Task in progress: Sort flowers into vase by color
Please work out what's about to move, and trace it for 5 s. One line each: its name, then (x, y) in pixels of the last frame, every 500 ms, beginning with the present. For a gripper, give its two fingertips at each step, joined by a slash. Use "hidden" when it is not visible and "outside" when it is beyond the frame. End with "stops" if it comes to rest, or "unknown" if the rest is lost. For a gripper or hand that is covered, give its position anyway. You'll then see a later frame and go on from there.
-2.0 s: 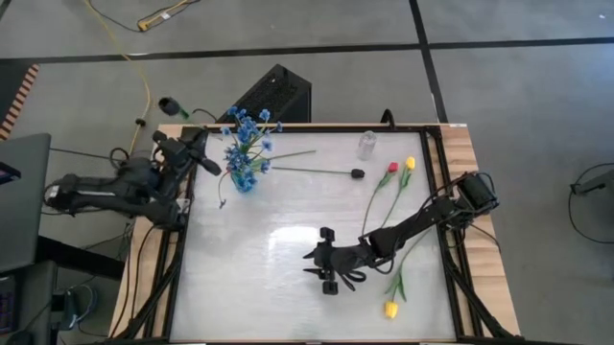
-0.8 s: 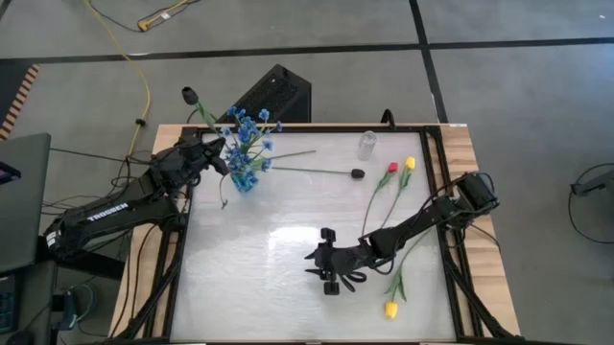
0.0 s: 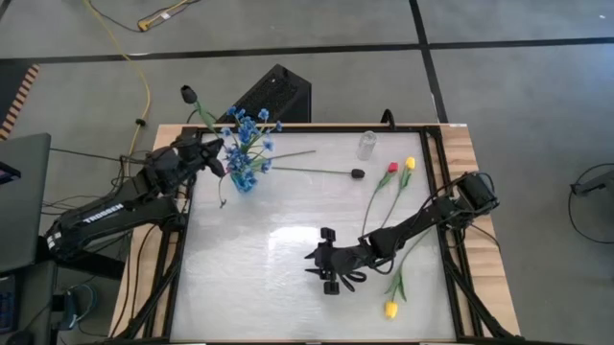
black tulip with green leaves: (205, 117) (212, 121) (219, 133) (223, 138) stops
black flower with bare stem: (324, 172) (324, 172) (324, 172) (324, 172) (324, 172) (324, 172) (324, 172) (324, 172) (323, 181) (312, 227) (288, 265)
robot's left gripper: (223, 139)/(223, 139) (226, 146)/(226, 146) (230, 156)/(230, 156) (232, 163)/(232, 163) (228, 164)/(231, 166) (225, 175)/(227, 177) (227, 197)/(229, 199) (236, 226)/(237, 228) (239, 251)/(239, 254) (238, 260)/(238, 262) (247, 259)/(248, 261)
robot's right gripper: (305, 270)/(305, 258) (305, 270)/(304, 258) (305, 270)/(304, 258) (305, 270)/(305, 258) (308, 259)/(308, 247) (308, 214)/(310, 206) (324, 181)/(328, 174) (326, 178)/(328, 171) (331, 178)/(331, 178) (326, 213)/(326, 213) (293, 259)/(293, 259)

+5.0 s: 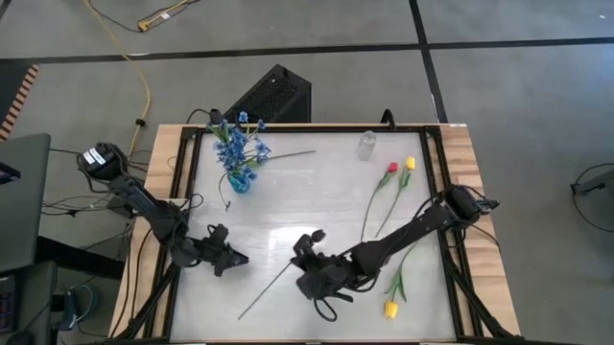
black flower with bare stem: (287, 267) (274, 264) (272, 258) (270, 252) (274, 245) (280, 236) (281, 232) (279, 231) (278, 230) (277, 214) (275, 194)
robot's left gripper: (248, 259)/(249, 261) (265, 261)/(266, 262) (268, 261)/(269, 263) (267, 264)/(267, 264) (267, 259)/(267, 259) (272, 249)/(272, 249) (273, 243)/(273, 243) (274, 240)/(274, 240) (276, 237)/(276, 237) (276, 231)/(276, 231) (264, 214)/(265, 225)
robot's right gripper: (290, 260)/(290, 260) (279, 256)/(279, 256) (276, 242)/(276, 242) (276, 246)/(276, 245) (282, 256)/(279, 252) (301, 267)/(298, 259) (281, 249)/(279, 242) (277, 240)/(275, 233) (275, 240)/(273, 233) (274, 235)/(273, 234) (272, 205)/(272, 204)

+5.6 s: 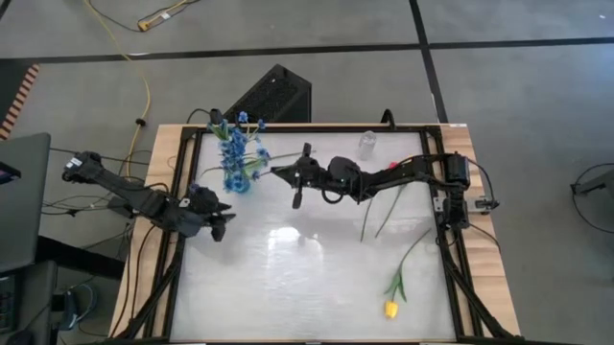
black tulip with green leaves: (224, 139) (224, 139) (224, 139) (224, 139) (224, 139) (224, 139) (231, 145) (239, 153) (244, 158) stops
black flower with bare stem: (272, 171) (270, 170) (268, 170) (266, 170) (265, 170) (265, 170) (268, 178) (272, 188) (274, 190) (274, 182) (272, 181)
blue vase with blue flowers: (240, 156) (240, 156) (240, 156) (240, 156) (240, 156) (241, 156) (246, 164) (252, 173) (256, 180) stops
robot's left gripper: (233, 208)/(237, 216) (228, 185)/(232, 190) (235, 178)/(239, 183) (230, 171)/(240, 182) (232, 167)/(243, 177) (236, 166)/(246, 177) (237, 169)/(242, 174) (247, 182)/(249, 186) (252, 198)/(253, 198) stops
robot's right gripper: (271, 170)/(272, 169) (263, 164)/(263, 164) (263, 167)/(264, 166) (263, 167)/(264, 166) (263, 170)/(263, 169) (263, 168)/(263, 167) (263, 169)/(263, 168) (264, 188)/(264, 187) (273, 191)/(273, 190) (272, 180)/(273, 179) (267, 183)/(267, 181)

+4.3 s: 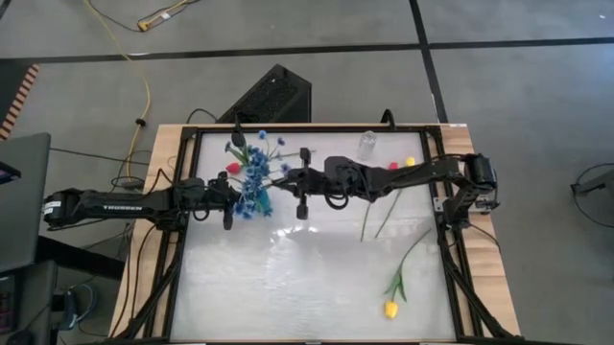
robot's left gripper: (252, 198)/(253, 200) (252, 196)/(252, 198) (252, 196)/(252, 198) (252, 195)/(252, 198) (252, 195)/(252, 197) (252, 195)/(252, 197) (251, 191)/(252, 193) (239, 196)/(242, 200) (240, 215)/(241, 217) (250, 212)/(251, 216) (251, 217)/(251, 221)
robot's right gripper: (272, 183)/(272, 182) (271, 180)/(271, 179) (268, 182)/(268, 181) (267, 176)/(268, 175) (257, 182)/(258, 179) (267, 189)/(269, 175) (309, 188)/(310, 172) (354, 207)/(355, 192) (380, 222)/(387, 210) (392, 206)/(406, 201) (392, 195)/(406, 194)

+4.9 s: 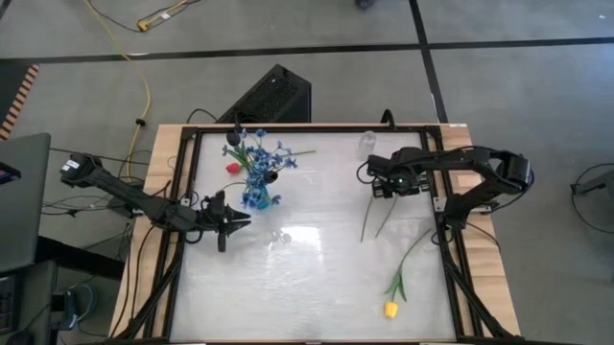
yellow tulip: (399, 191) (400, 189) (403, 162) (384, 103) (377, 82) (384, 85) (385, 88) (375, 98) (371, 110) (380, 121) (385, 118)
robot's left gripper: (251, 217)/(251, 221) (251, 214)/(251, 219) (251, 217)/(251, 222) (250, 210)/(251, 214) (246, 209)/(246, 214) (239, 198)/(240, 202) stops
robot's right gripper: (393, 196)/(407, 195) (395, 193)/(396, 192) (404, 161)/(404, 161) (384, 111)/(384, 111) (378, 89)/(378, 89) (383, 93)/(383, 93) (386, 92)/(386, 92) (373, 97)/(373, 97) (375, 109)/(377, 108) (377, 126)/(382, 124) (380, 140)/(390, 133)

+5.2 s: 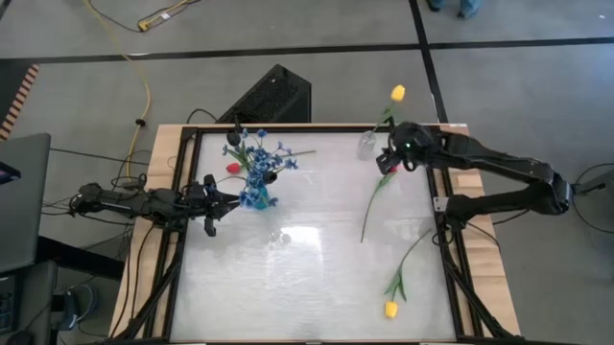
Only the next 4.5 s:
yellow tulip: (400, 277) (400, 277) (400, 277) (400, 277) (398, 275) (379, 256) (368, 203) (368, 149) (371, 118) (370, 109)
robot's right gripper: (381, 149)/(391, 143) (383, 213)/(385, 204) (397, 257)/(390, 247) (408, 268)/(398, 261) (404, 268)/(401, 266) (386, 262)/(386, 262) (359, 198)/(359, 197) (360, 141)/(360, 140) (372, 108)/(372, 108) (373, 102)/(374, 102)

